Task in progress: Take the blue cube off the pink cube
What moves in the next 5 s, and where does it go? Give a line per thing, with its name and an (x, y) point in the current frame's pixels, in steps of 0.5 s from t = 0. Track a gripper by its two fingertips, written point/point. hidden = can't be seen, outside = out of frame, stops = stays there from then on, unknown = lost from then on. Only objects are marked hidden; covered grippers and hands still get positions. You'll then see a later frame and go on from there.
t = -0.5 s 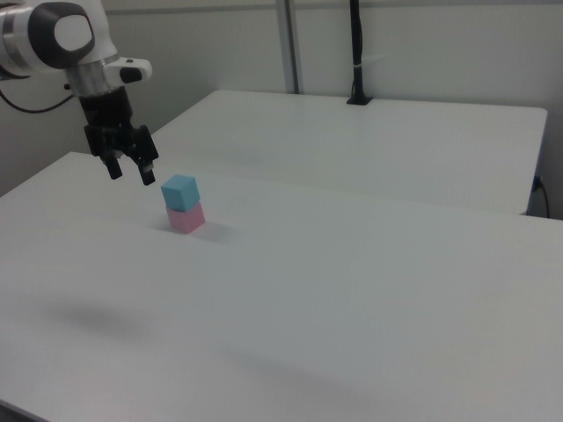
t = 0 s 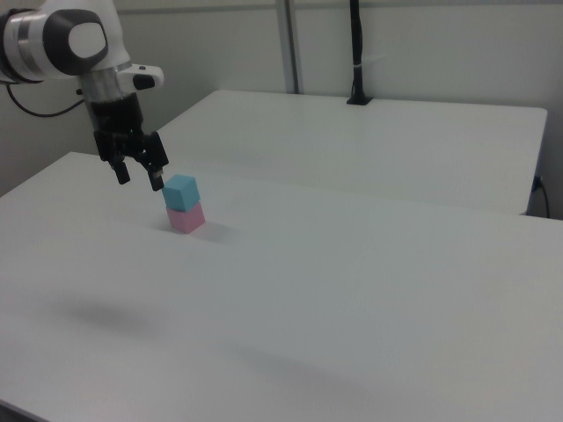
blue cube: (180, 193) (180, 193) (180, 193) (180, 193) (180, 193) (182, 193) (205, 198) (251, 210) (299, 257) (347, 323) (377, 357)
gripper: (159, 189)/(128, 183) (176, 178)/(145, 169) (206, 159)/(176, 148) (199, 170)/(170, 162) (195, 181)/(167, 176) (197, 189)/(172, 186) (195, 173)/(179, 171) (247, 167)/(227, 168) (322, 251)/(296, 251) (366, 317)/(336, 319) (399, 357)/(367, 359)

